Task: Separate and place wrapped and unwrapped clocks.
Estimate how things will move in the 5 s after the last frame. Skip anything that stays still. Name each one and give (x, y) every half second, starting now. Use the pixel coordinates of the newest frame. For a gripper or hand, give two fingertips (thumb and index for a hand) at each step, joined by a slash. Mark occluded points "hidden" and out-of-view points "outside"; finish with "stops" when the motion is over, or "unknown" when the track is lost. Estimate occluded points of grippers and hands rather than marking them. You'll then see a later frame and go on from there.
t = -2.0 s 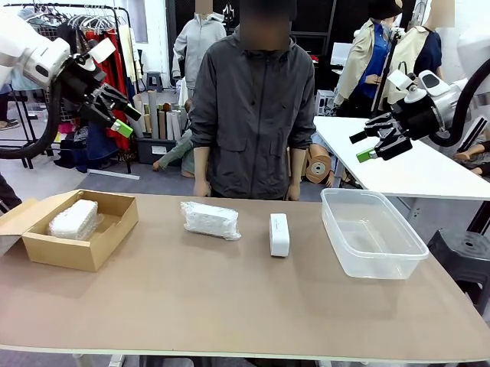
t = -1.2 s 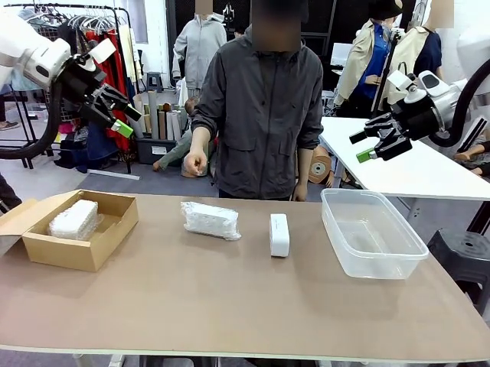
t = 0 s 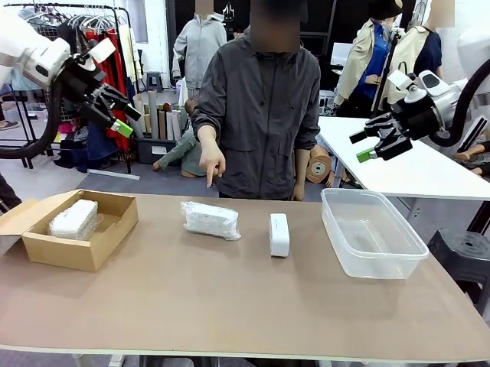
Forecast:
robot's left gripper: (131, 133)/(140, 117) (131, 133)/(140, 117) (131, 133)/(140, 117) (137, 142)/(147, 126) (162, 157)/(170, 141) (181, 176)/(188, 158) (184, 195)/(195, 177) (184, 194)/(195, 176) (185, 197)/(195, 179) (199, 204)/(209, 188) (203, 206)/(213, 191)

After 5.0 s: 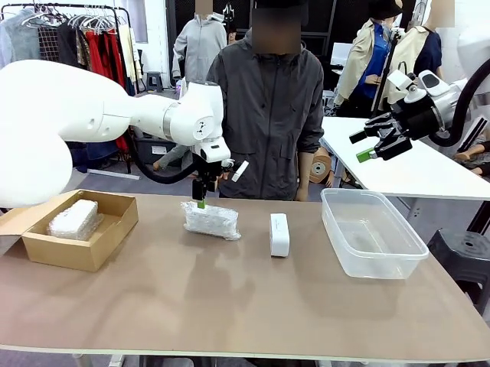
bubble-wrapped white clock: (211, 220) (211, 220) (211, 220) (209, 216) (206, 209) (203, 181) (198, 147) (197, 129) stops
hand on the left: (220, 175)/(213, 189) (220, 175)/(213, 188) (221, 170)/(215, 182) (219, 174)/(214, 184) (215, 185)/(210, 193) (214, 190)/(210, 198) (214, 194)/(210, 202) stops
robot's left gripper: (203, 206)/(213, 191) (203, 214)/(215, 199) (204, 221)/(216, 206) (207, 223)/(214, 215) (203, 214)/(210, 208) (197, 178)/(204, 172) (196, 150)/(199, 142) (195, 133)/(196, 124) stops

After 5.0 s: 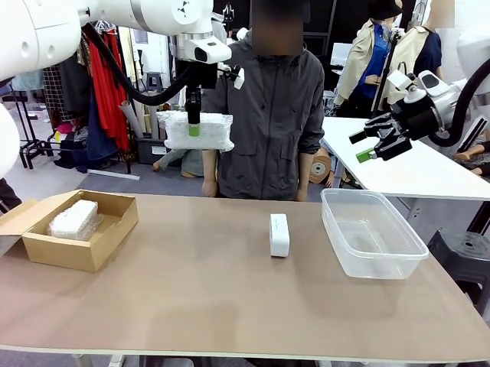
bubble-wrapped white clock: (198, 131) (196, 131) (195, 131) (167, 132) (130, 160) (106, 177) (106, 181) (106, 181) (102, 185) (101, 189) (102, 192)
robot's left gripper: (196, 134)/(196, 126) (196, 134)/(196, 126) (195, 135)/(195, 127) (170, 133)/(159, 126) (135, 164)/(119, 159) (116, 178)/(99, 173) (115, 182)/(98, 178) (115, 182)/(98, 177) (111, 184)/(95, 180) (110, 189)/(94, 186) (110, 193)/(93, 189)

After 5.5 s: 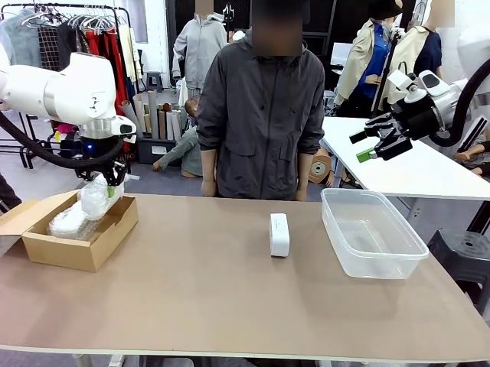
bubble-wrapped white clock: (102, 196) (102, 204) (102, 211) (103, 217) (101, 222) stops
hand on the left: (214, 196)/(210, 203) (215, 196)/(210, 203) (215, 196)/(210, 203) (214, 196)/(209, 203) (213, 196)/(208, 203) (212, 195)/(208, 203) (209, 194)/(205, 202) (206, 194)/(202, 201) (202, 194)/(198, 201) (199, 194)/(195, 202) (195, 195)/(191, 202)
hand on the right: (296, 203)/(299, 211) (296, 203)/(299, 211) (296, 203)/(299, 211) (296, 203)/(299, 211) (295, 203)/(298, 211) (293, 202)/(297, 210) (290, 201)/(294, 209) (286, 200)/(290, 208) (284, 200)/(287, 208) (281, 200)/(285, 209) (277, 201)/(281, 209)
robot's left gripper: (110, 195)/(94, 192) (107, 203)/(90, 200) (110, 211)/(94, 208) (111, 216)/(96, 213) (115, 216)/(92, 211) (117, 212)/(89, 206) (118, 206)/(89, 200) (118, 207)/(89, 201) (119, 201)/(95, 192) (127, 185)/(116, 175) (124, 170)/(126, 158)

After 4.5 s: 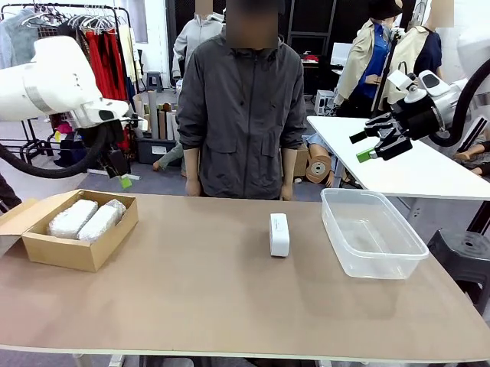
hand on the left: (199, 194)/(195, 202) (195, 195)/(191, 202) (192, 196)/(188, 204) stops
hand on the right: (281, 200)/(285, 209) (277, 201)/(281, 209) (274, 202)/(278, 210) (272, 202)/(277, 210) (272, 202)/(276, 210) (273, 200)/(278, 209) (280, 183)/(288, 191) (289, 155)/(303, 162) (273, 166)/(277, 174) (266, 182)/(278, 198) (269, 181)/(278, 195)
robot's left gripper: (127, 185)/(116, 175) (124, 170)/(126, 158) (124, 158)/(133, 143) stops

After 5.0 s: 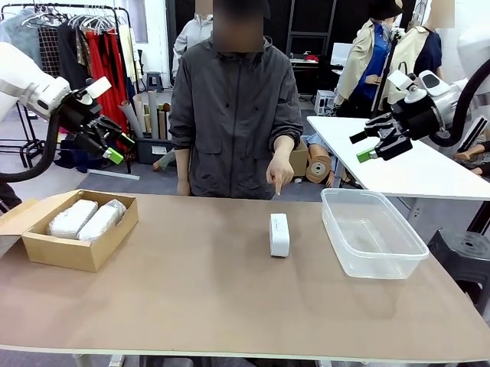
robot's right gripper: (352, 141)/(358, 158) (352, 141)/(358, 158) (347, 143)/(355, 158) (326, 120)/(325, 134) (321, 136)/(308, 146) (325, 162)/(308, 171) (325, 156)/(308, 165) (309, 164)/(288, 173) (299, 192)/(269, 194) (298, 207)/(268, 203) (299, 215)/(269, 210)

